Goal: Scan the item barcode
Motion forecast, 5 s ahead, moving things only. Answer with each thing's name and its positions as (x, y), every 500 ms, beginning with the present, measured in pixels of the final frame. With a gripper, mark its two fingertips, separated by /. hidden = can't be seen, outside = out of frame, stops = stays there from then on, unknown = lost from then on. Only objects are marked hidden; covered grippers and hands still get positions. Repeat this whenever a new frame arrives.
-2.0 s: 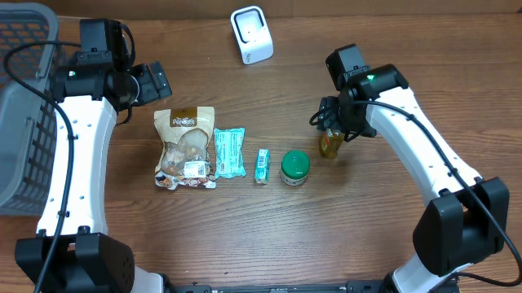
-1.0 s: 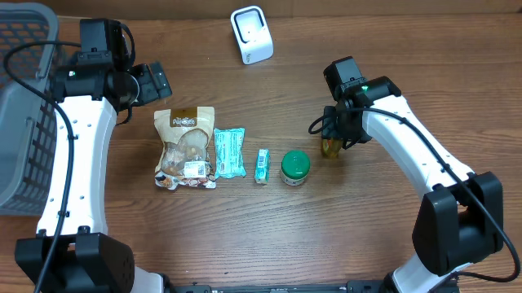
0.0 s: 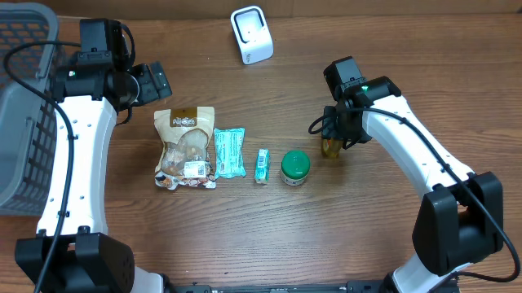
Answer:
yellow liquid bottle with silver cap: (334, 138) (334, 138) (334, 139) (304, 126) (287, 123) (280, 127) (281, 128) (280, 127) (279, 125) (285, 111) (298, 88)
robot's right gripper: (329, 133)/(349, 135) (329, 133)/(349, 135) (333, 134)/(343, 135) (318, 114)/(327, 116) (291, 117)/(296, 119) (291, 119)/(296, 120) (291, 120)/(296, 121) (291, 120)/(296, 121) (290, 117)/(295, 117) (291, 119)/(295, 119) (307, 92)/(315, 93)

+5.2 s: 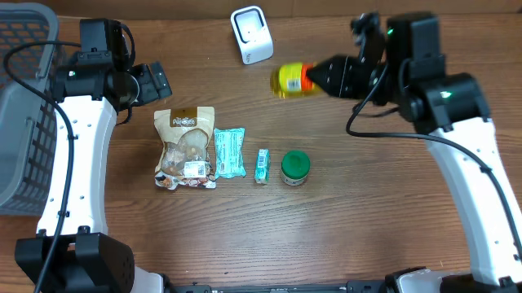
yellow liquid bottle with silver cap: (303, 79) (294, 33) (273, 20) (260, 11) (260, 13) (262, 16) (264, 10) hidden (385, 113) (379, 129) (379, 130)
robot's right gripper: (313, 72)/(321, 73) (285, 28)/(297, 26) (251, 28)/(259, 21) (253, 20)/(261, 13) (256, 21)/(264, 13) (258, 24)/(267, 17) (259, 17)/(268, 11) (343, 62)/(355, 60) (385, 105)/(396, 108) (380, 119)/(391, 123) (377, 121)/(391, 126)

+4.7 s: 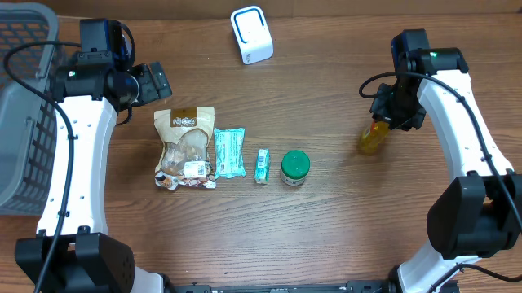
white jar with green lid: (295, 168) (295, 168) (295, 168) (295, 168) (295, 168) (295, 168) (295, 168) (295, 168) (295, 168) (296, 170) (276, 182)
robot's right gripper: (379, 120)/(391, 124) (377, 121)/(392, 126) (372, 118)/(393, 123) (359, 115)/(397, 125) (331, 105)/(372, 114) (285, 121)/(326, 120) (287, 132)/(328, 134) (288, 150)/(327, 155) (265, 154)/(304, 162) (276, 151)/(313, 164) (279, 157)/(315, 171)

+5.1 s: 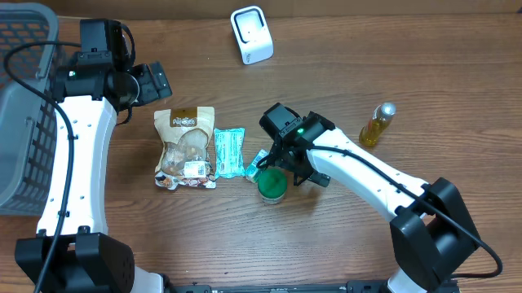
white jar with green lid: (272, 186) (272, 186) (271, 185) (269, 185) (270, 185) (275, 185) (284, 174) (295, 169) (301, 168) stops
robot's right gripper: (282, 161)/(319, 174) (267, 161)/(305, 172) (263, 165)/(295, 187) (257, 170)/(282, 194) (264, 177)/(286, 197) (270, 180)/(288, 195) (283, 174)/(305, 173) (282, 171)/(319, 159) (291, 160)/(329, 164) stops

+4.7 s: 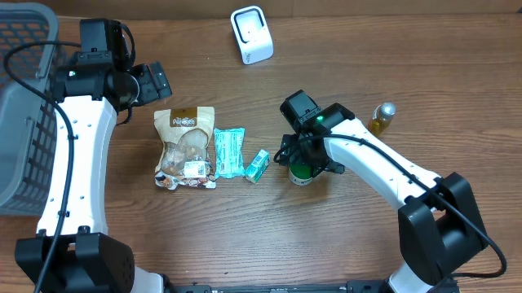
robot's right gripper: (290, 160)/(328, 165) (289, 159)/(328, 164) (288, 157)/(326, 162) (290, 163)/(327, 170) (293, 169)/(318, 174) (301, 171)/(325, 172) (296, 168)/(334, 172) (302, 171)/(326, 173) (292, 169)/(330, 171) stops

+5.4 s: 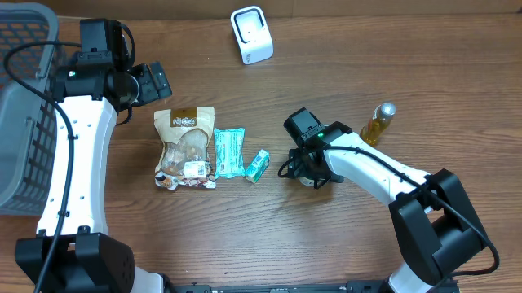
white jar with green lid: (310, 170) (310, 170) (312, 170) (271, 151) (258, 166) (254, 134) (258, 56) (255, 10) (253, 9) stops
robot's right gripper: (298, 172)/(328, 174) (300, 172)/(326, 173) (302, 171)/(325, 172) (258, 147)/(281, 153) (241, 166)/(261, 178) (236, 145)/(256, 155) (245, 43)/(267, 43) (241, 17)/(264, 12) (240, 16)/(261, 11) (242, 10)/(263, 5) (244, 7)/(265, 1)

